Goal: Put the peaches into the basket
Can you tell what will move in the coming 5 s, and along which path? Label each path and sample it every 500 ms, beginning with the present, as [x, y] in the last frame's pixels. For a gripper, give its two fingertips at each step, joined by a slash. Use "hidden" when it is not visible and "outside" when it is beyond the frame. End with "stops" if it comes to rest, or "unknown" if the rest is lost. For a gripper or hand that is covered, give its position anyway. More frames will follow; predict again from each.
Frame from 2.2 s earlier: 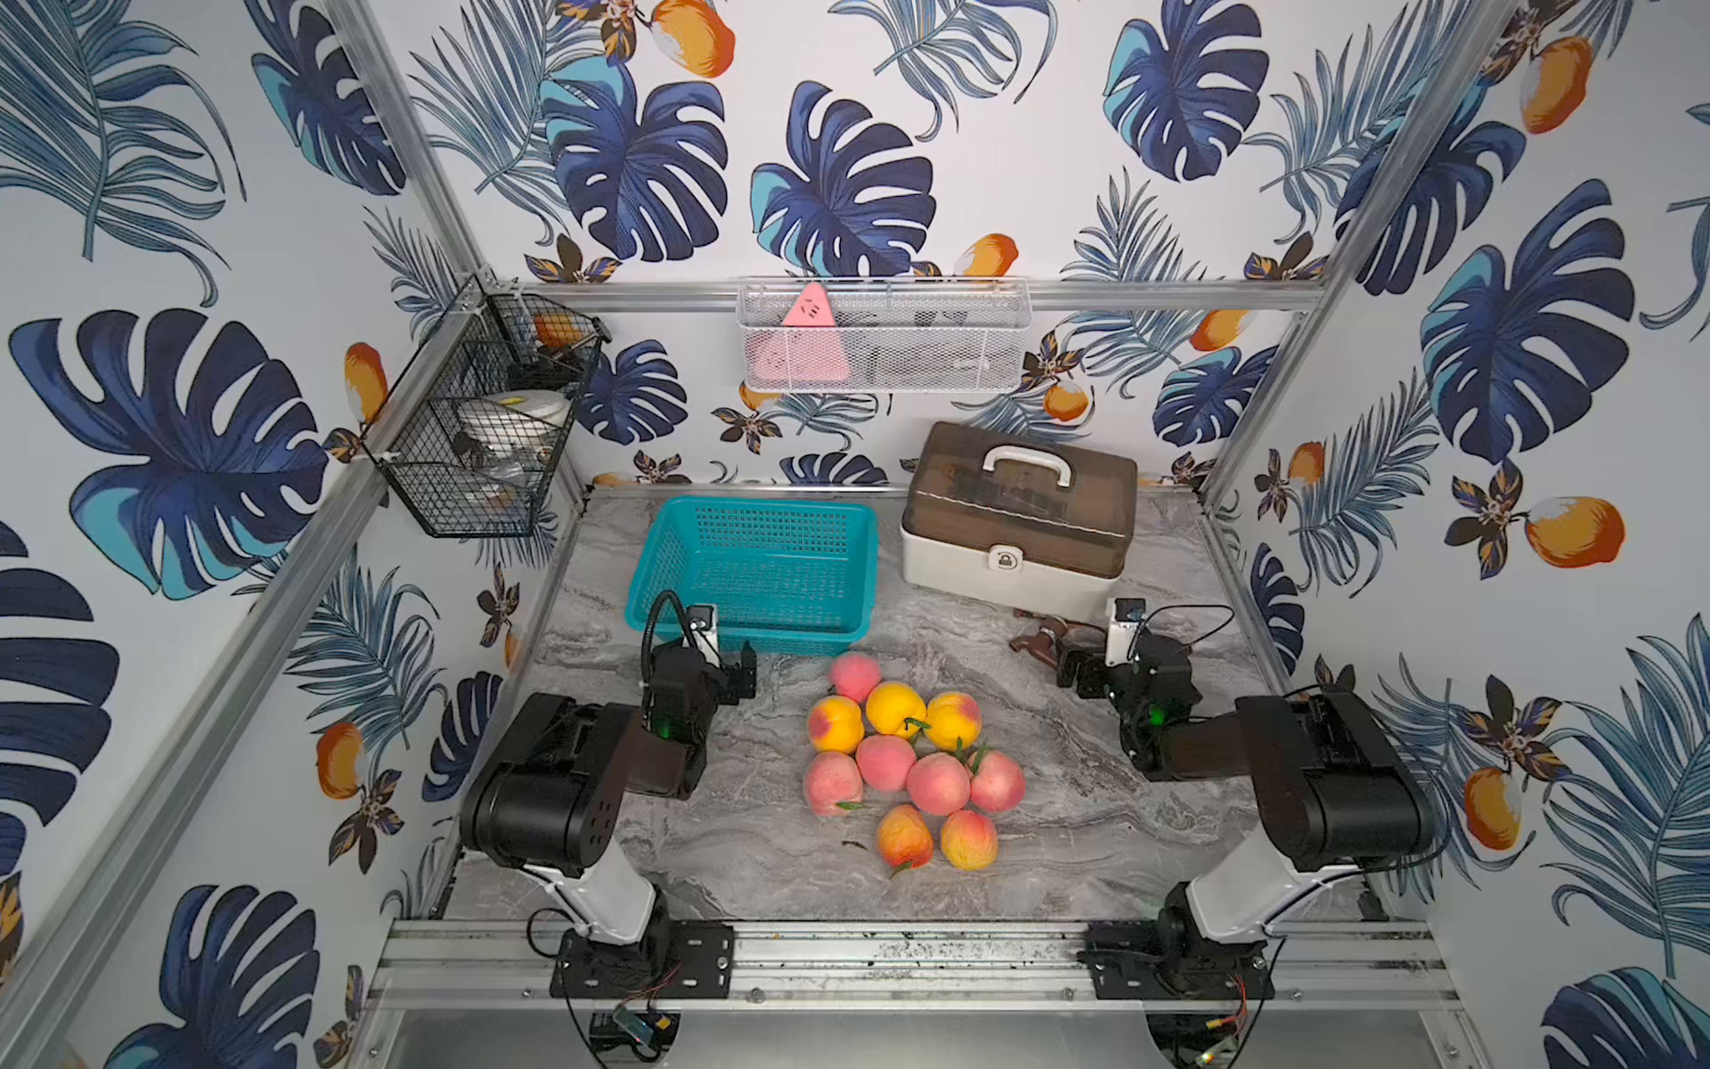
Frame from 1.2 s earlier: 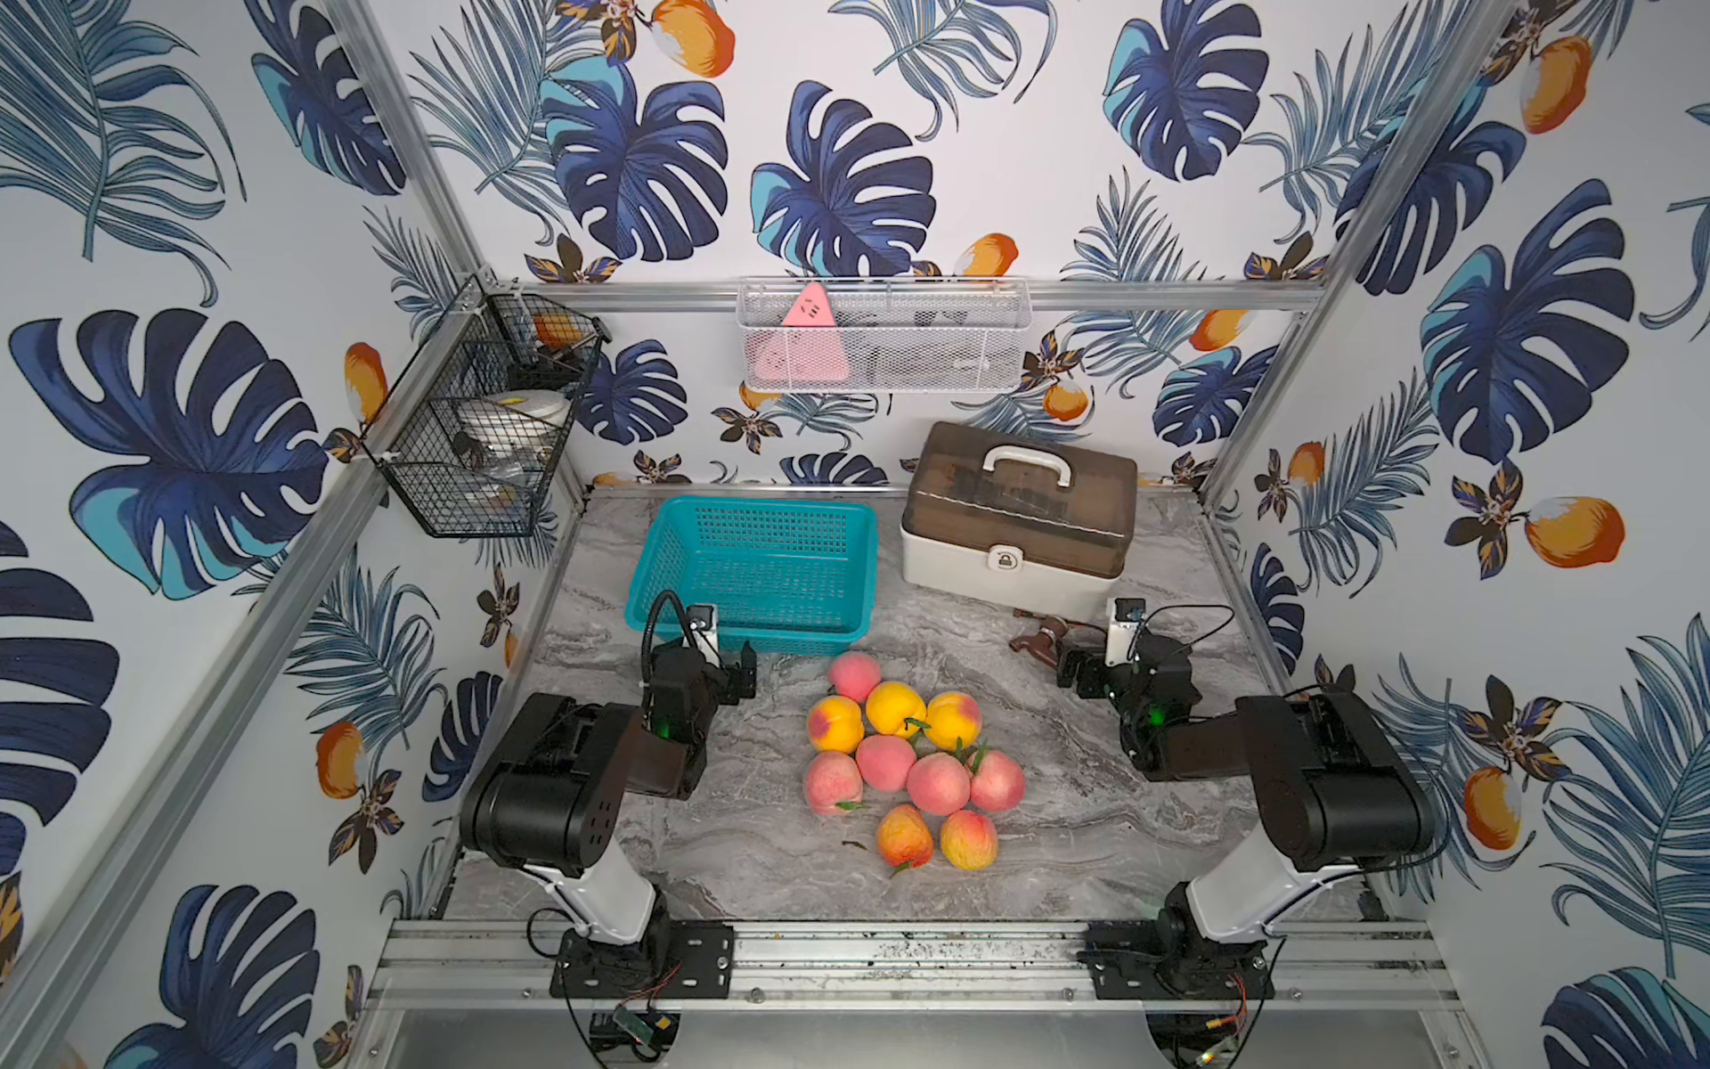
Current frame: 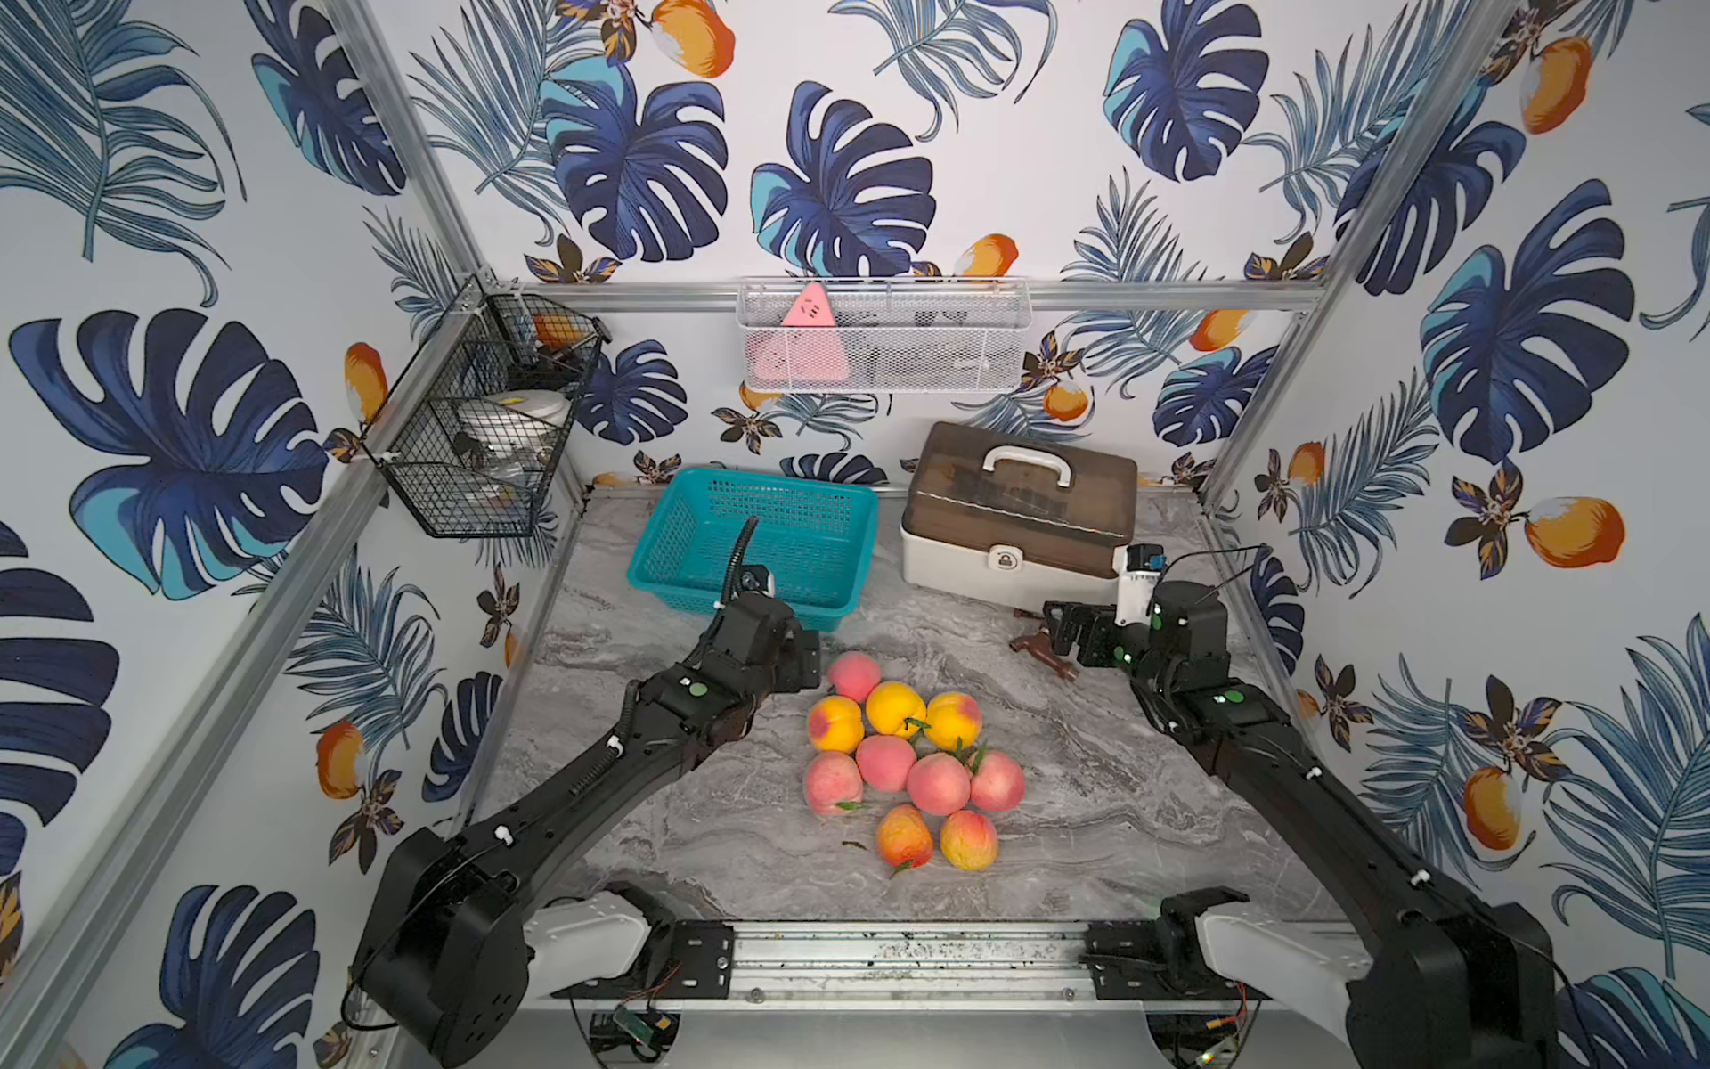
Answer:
pink peach: [831, 783] [831, 783] [831, 783] hidden hidden hidden hidden hidden hidden hidden [803, 560]
robot's left gripper: [741, 643]/[811, 643] [802, 722]/[870, 735] [810, 762]/[879, 785] [800, 784]/[869, 805] [801, 788]/[864, 806] [808, 780]/[870, 797] [816, 780]/[863, 793] [809, 757]/[859, 770] [819, 670]/[868, 678] [814, 585]/[861, 586] [778, 553]/[821, 550]
robot's right gripper: [1046, 607]/[1108, 610] [981, 689]/[1036, 672] [951, 718]/[997, 699] [940, 765]/[981, 734] [938, 764]/[979, 733] [939, 764]/[980, 732] [937, 761]/[978, 729] [933, 742]/[974, 708] [924, 690]/[968, 656] [911, 640]/[957, 612] [906, 622]/[953, 595]

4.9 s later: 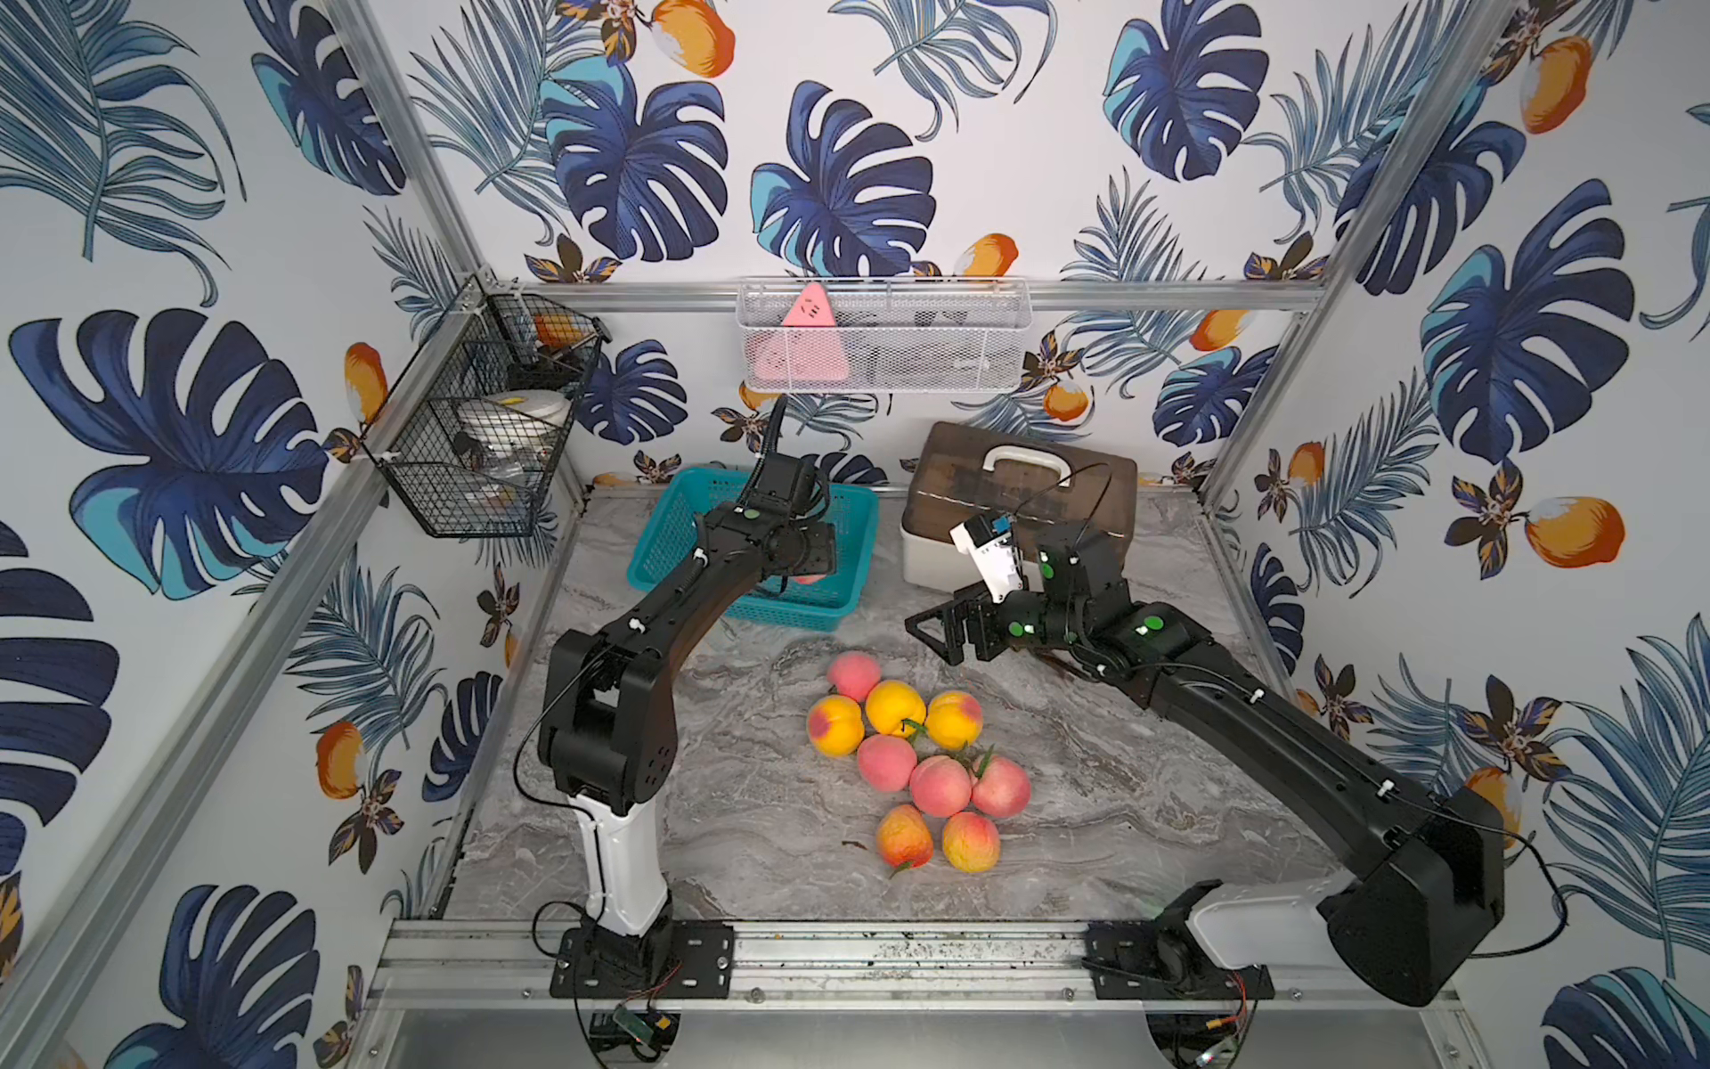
pink peach: [807, 561] [803, 565] [811, 577] [812, 578] [773, 575] [756, 575] hidden hidden [751, 559] stops
robot's left gripper: [784, 556]/[828, 553] [775, 560]/[817, 557] [790, 574]/[830, 572] [792, 577]/[836, 575] [754, 565]/[808, 561] [727, 583]/[782, 579] [726, 602]/[783, 599] [746, 610]/[805, 612] [785, 644]/[852, 656] [814, 704]/[881, 724] [825, 730]/[887, 753]
robot's right gripper: [907, 624]/[954, 598] [911, 619]/[958, 595] [914, 623]/[961, 599] [925, 616]/[973, 593] [930, 614]/[979, 591] [936, 623]/[983, 599] [942, 632]/[988, 607] [950, 640]/[998, 616] [958, 670]/[1009, 648] [967, 756]/[1025, 734] [977, 778]/[1040, 769]

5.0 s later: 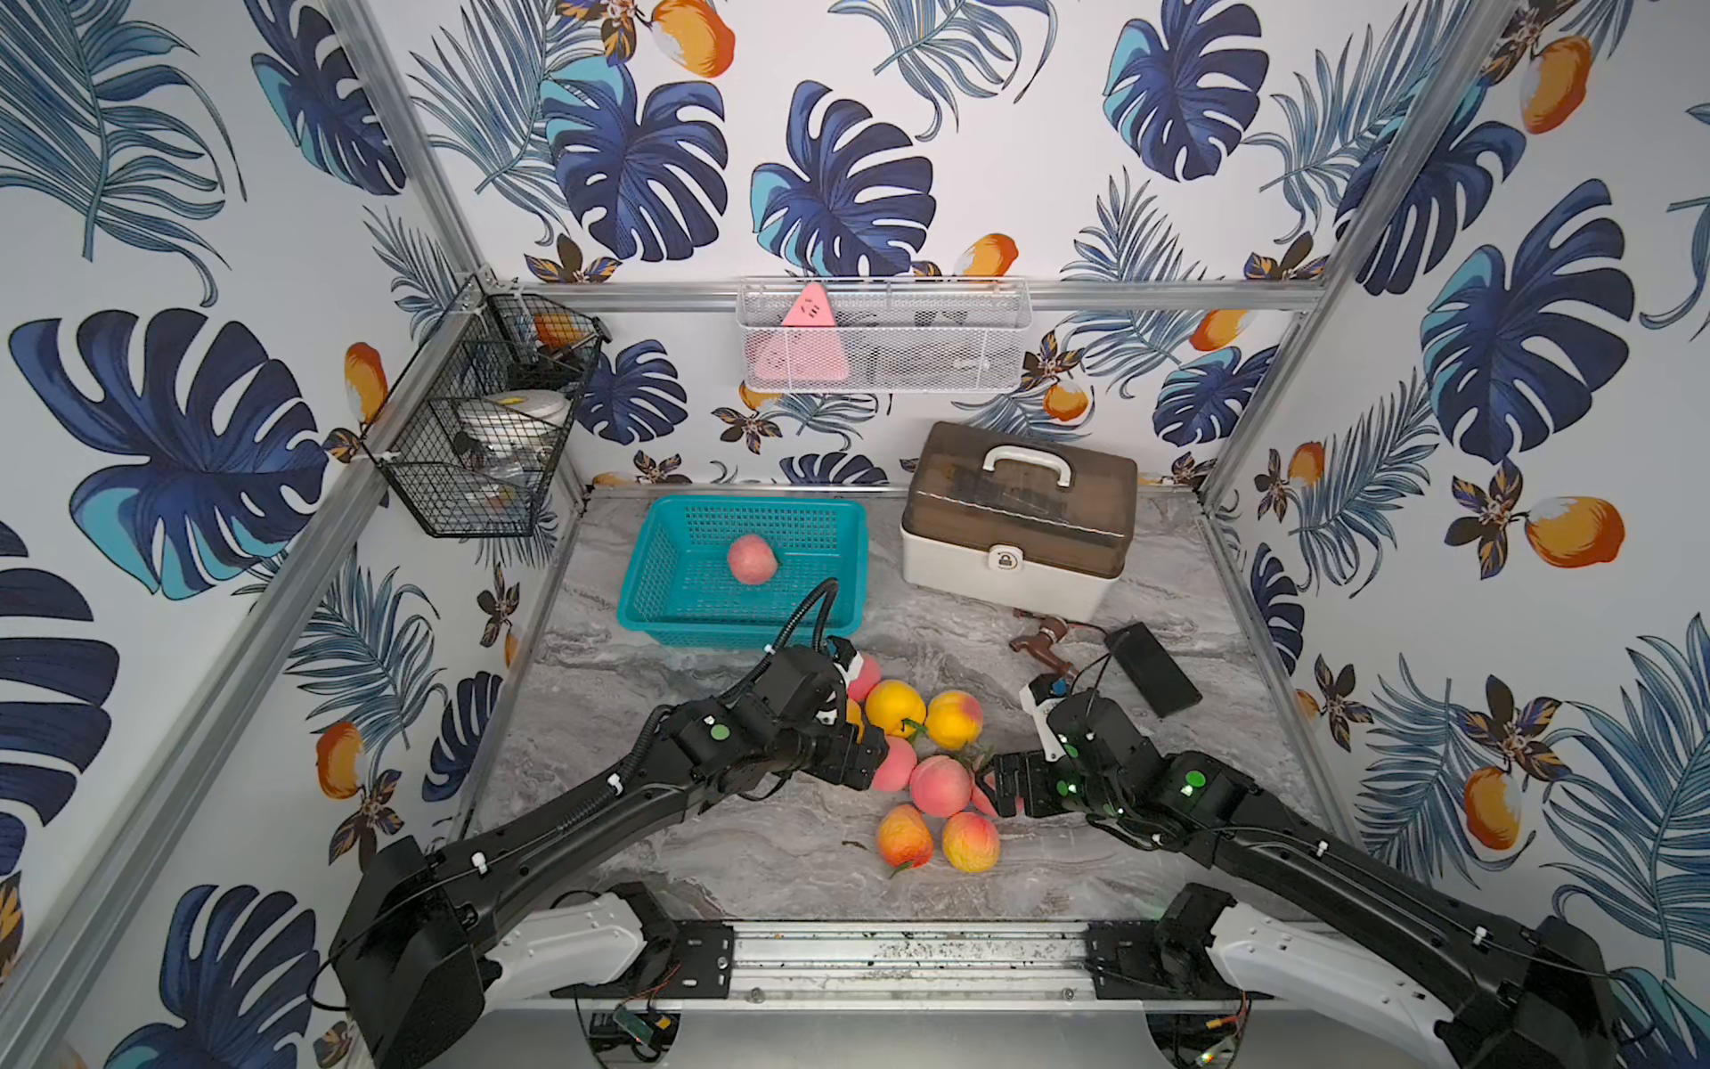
pink peach with green leaf: [999, 786] [999, 786] [999, 786] [1002, 782] [1005, 771] [1001, 742] [972, 711] [964, 712] [955, 713] [944, 707] [912, 664]
robot's left gripper: [825, 730]/[887, 753] [846, 735]/[905, 761] [864, 737]/[920, 765] [867, 739]/[922, 766] [873, 738]/[928, 764] [888, 725]/[944, 752] [902, 693]/[960, 721] [908, 701]/[966, 724] [917, 712]/[970, 733] [924, 713]/[964, 728] [887, 665]/[932, 678]
robot's right gripper: [977, 778]/[1040, 769] [976, 787]/[1039, 779] [976, 788]/[1037, 781] [981, 791]/[1034, 784] [985, 785]/[1030, 778] [987, 751]/[1030, 739] [955, 737]/[992, 707] [937, 748]/[969, 704] [931, 745]/[963, 700] [924, 752]/[967, 692] [929, 734]/[976, 679]

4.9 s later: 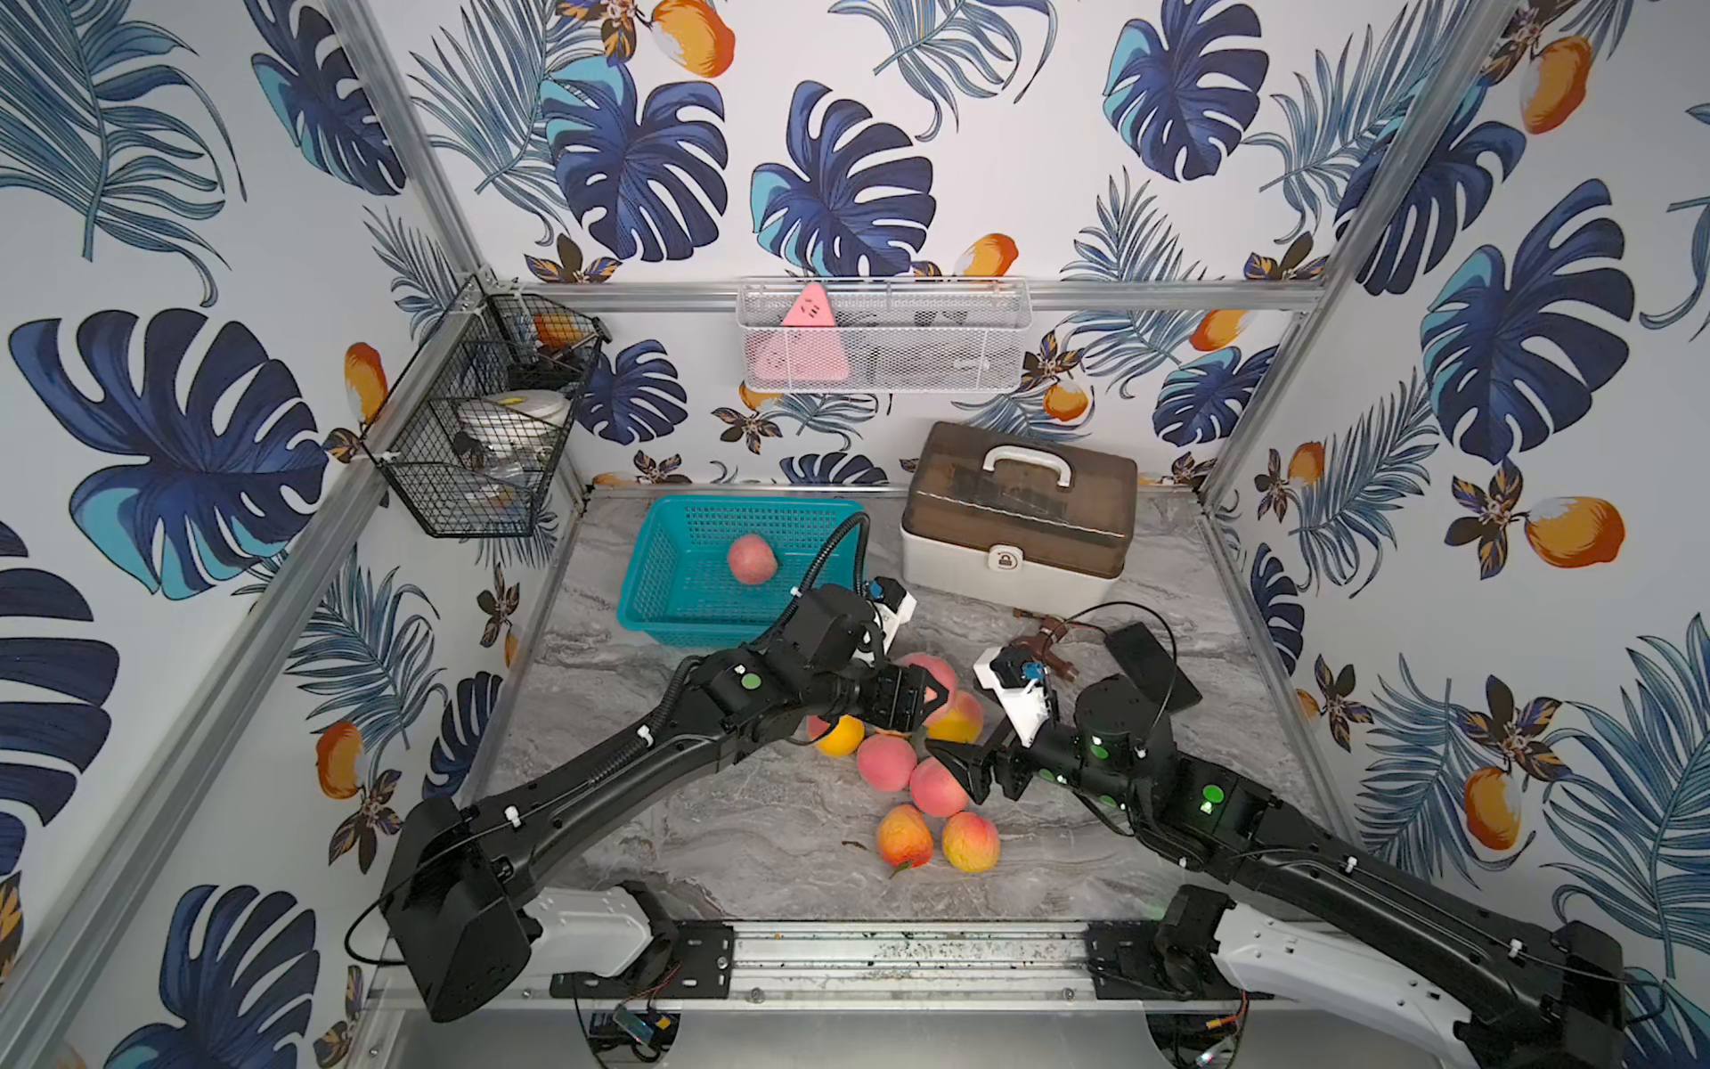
pink peach with green leaf: [924, 681] [863, 593] [840, 572] [827, 566] [820, 569] [818, 576] [818, 583] [817, 586] [814, 591] hidden hidden
robot's left gripper: [899, 681]/[944, 695] [839, 596]/[886, 601] [814, 562]/[860, 563] [795, 548]/[839, 549] [790, 554]/[833, 557] [788, 567]/[831, 571] [787, 573]/[829, 577] [788, 574]/[840, 581] [793, 536]/[855, 549] [800, 588]/[869, 604] [835, 697]/[900, 721]
robot's right gripper: [928, 742]/[974, 686] [953, 684]/[1008, 650] [948, 659]/[1003, 632] [944, 648]/[997, 624] [947, 649]/[999, 626] [949, 649]/[1000, 626] [964, 638]/[1017, 619] [972, 641]/[1026, 623] [979, 655]/[1035, 638] [988, 703]/[1044, 688] [954, 833]/[1011, 800]

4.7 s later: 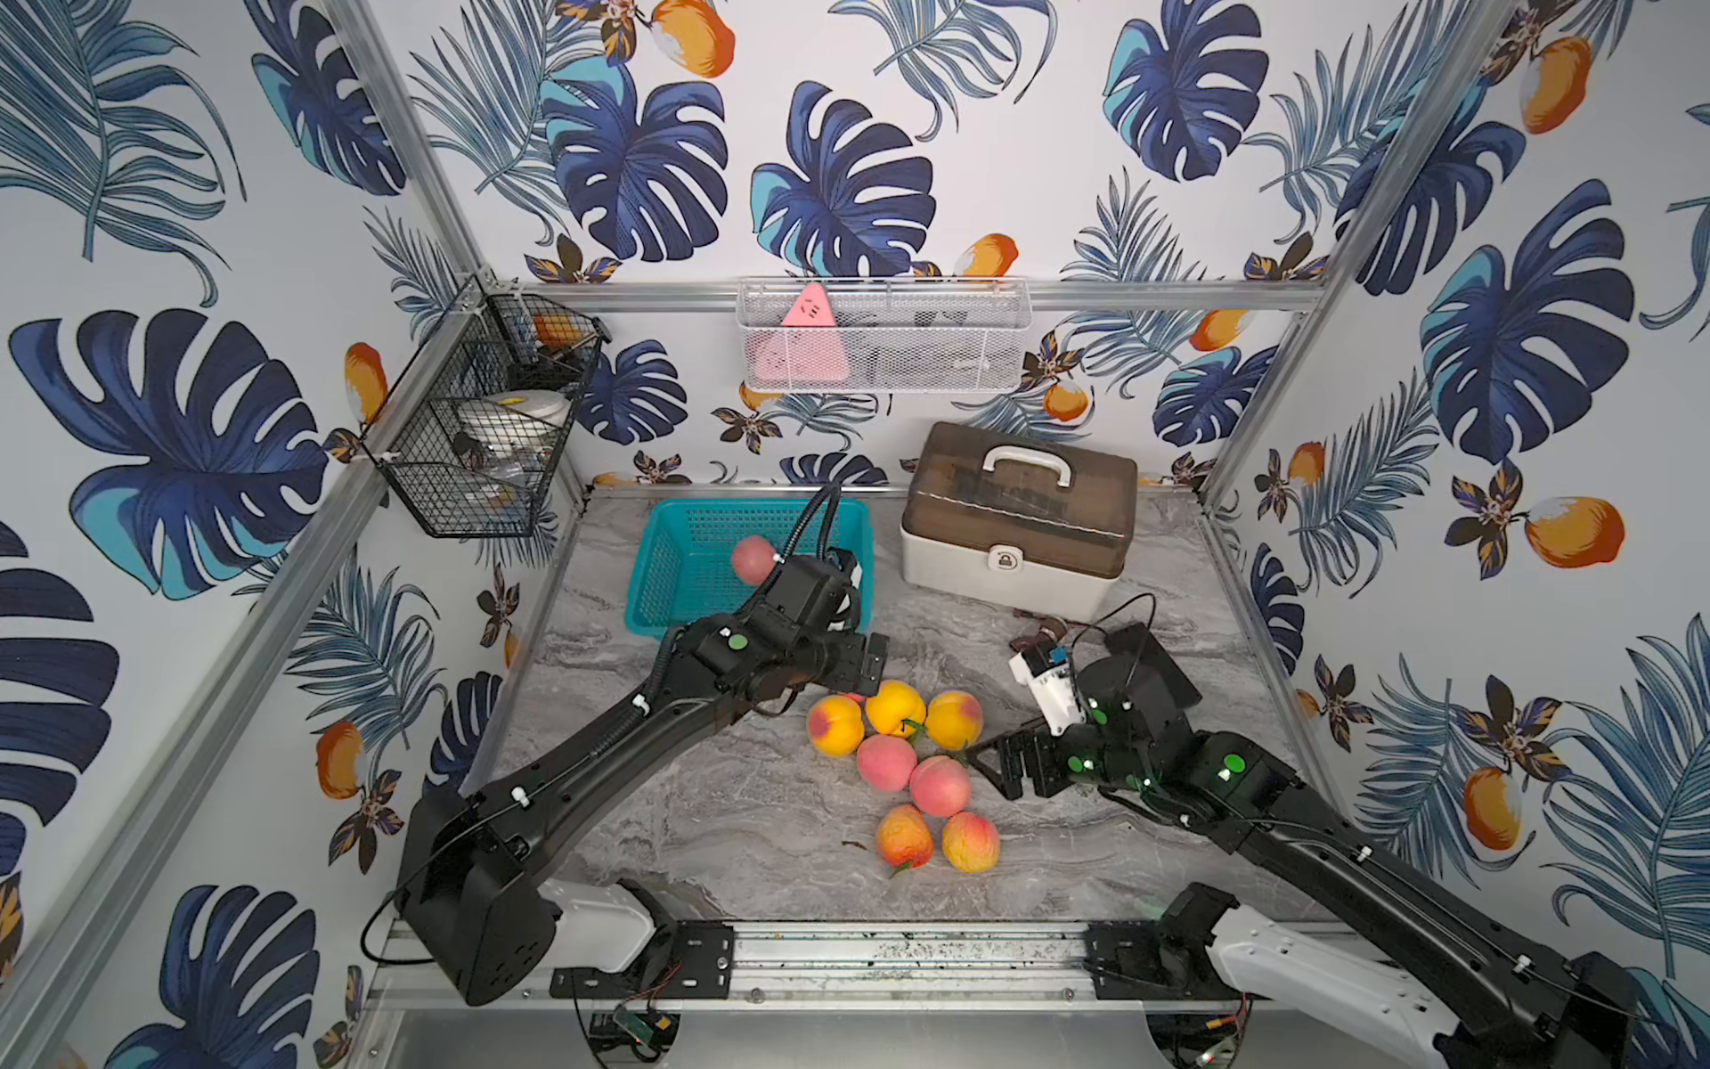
orange-pink peach: [970, 839] [970, 839] [970, 839] [970, 839] [970, 839] [970, 839] [972, 833] [970, 804] [959, 786] [946, 772] [935, 760]
robot's left gripper: [818, 639]/[886, 658] [835, 708]/[900, 732] [837, 736]/[899, 760] [851, 738]/[912, 761] [854, 737]/[914, 760] [852, 736]/[913, 759] [849, 736]/[911, 758] [867, 732]/[927, 753] [889, 737]/[945, 759] [910, 741]/[960, 762] [920, 745]/[959, 763]
robot's right gripper: [969, 753]/[1023, 730] [948, 860]/[1008, 822] [942, 856]/[1006, 819] [946, 854]/[1008, 819] [946, 855]/[1003, 823] [947, 854]/[997, 827] [951, 848]/[990, 827] [957, 820]/[993, 794] [923, 799]/[957, 764] [914, 785]/[946, 745] [909, 777]/[942, 737]

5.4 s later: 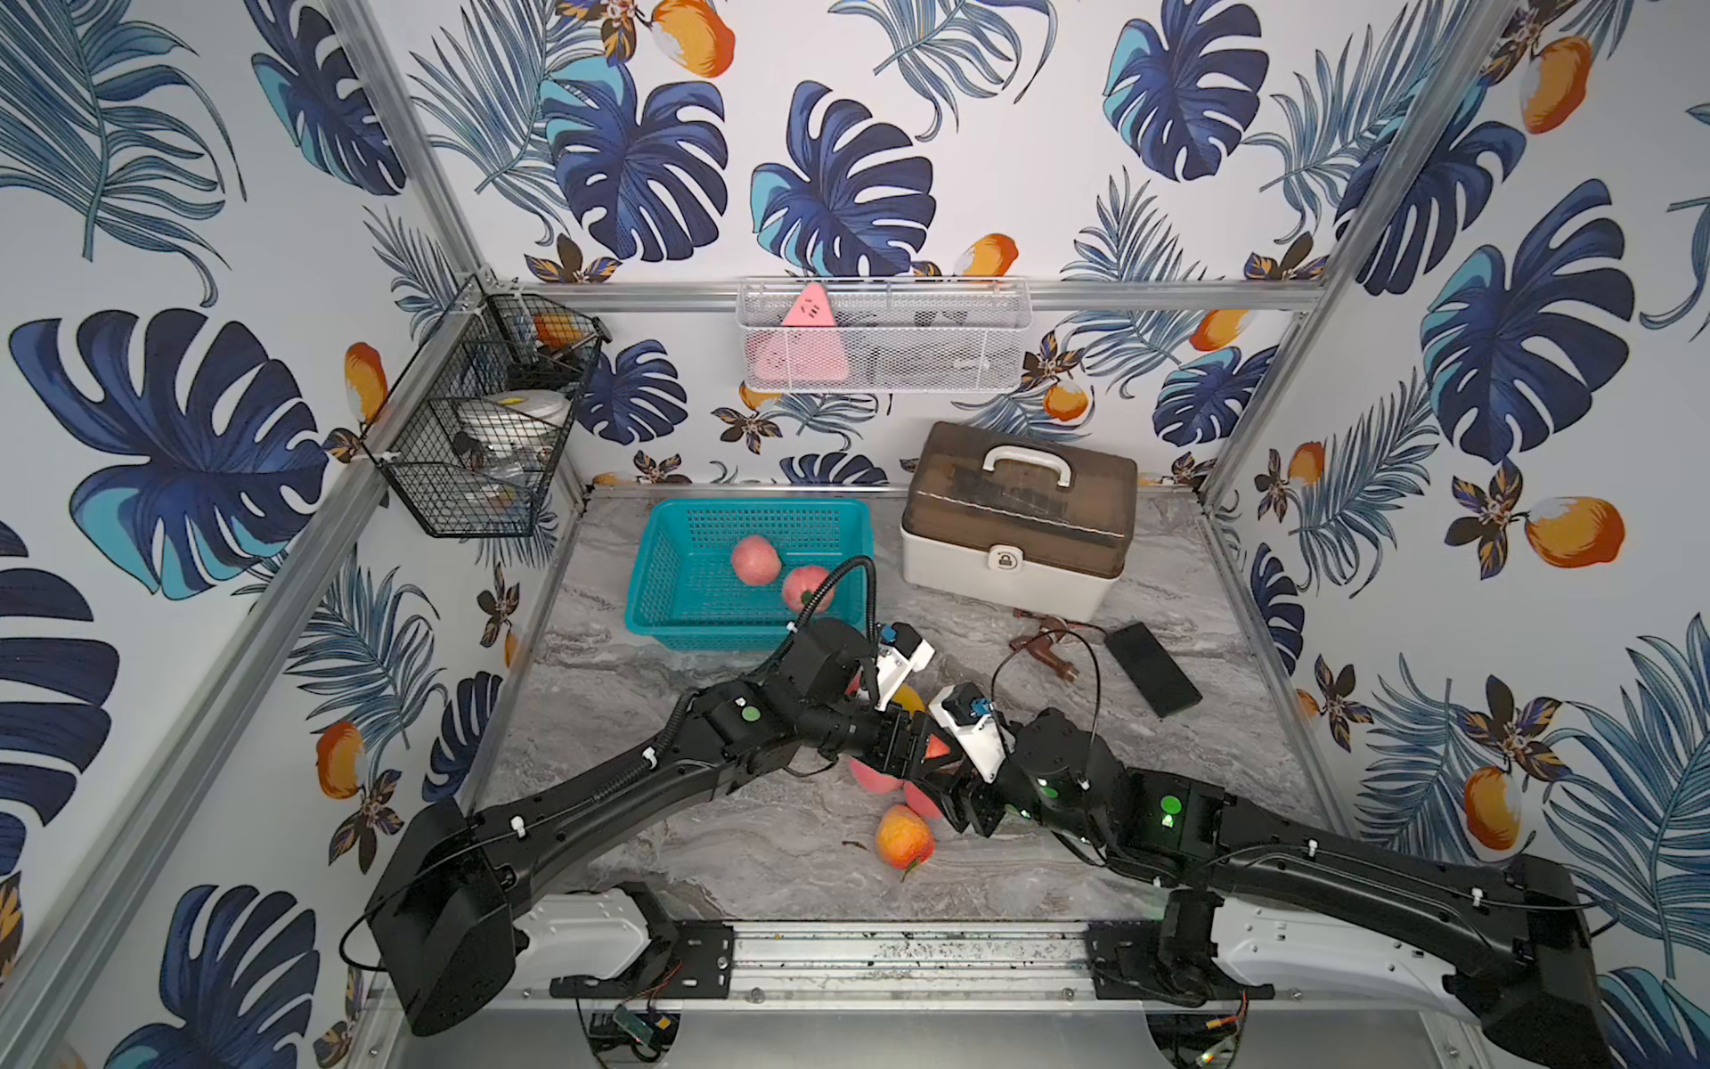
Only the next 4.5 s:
orange-pink peach: [932, 754] [919, 727] [878, 657] [836, 588] [816, 564] [799, 545] hidden hidden hidden hidden
robot's left gripper: [926, 740]/[960, 756] [907, 715]/[947, 730] [862, 648]/[904, 653] [825, 577]/[868, 578] [795, 546]/[839, 545] [783, 541]/[825, 538] stops
robot's right gripper: [912, 772]/[948, 729] [914, 756]/[968, 704] [920, 727]/[973, 683] [928, 672]/[981, 641] [926, 665]/[975, 638] [926, 659]/[975, 633] [936, 654]/[986, 629] stops

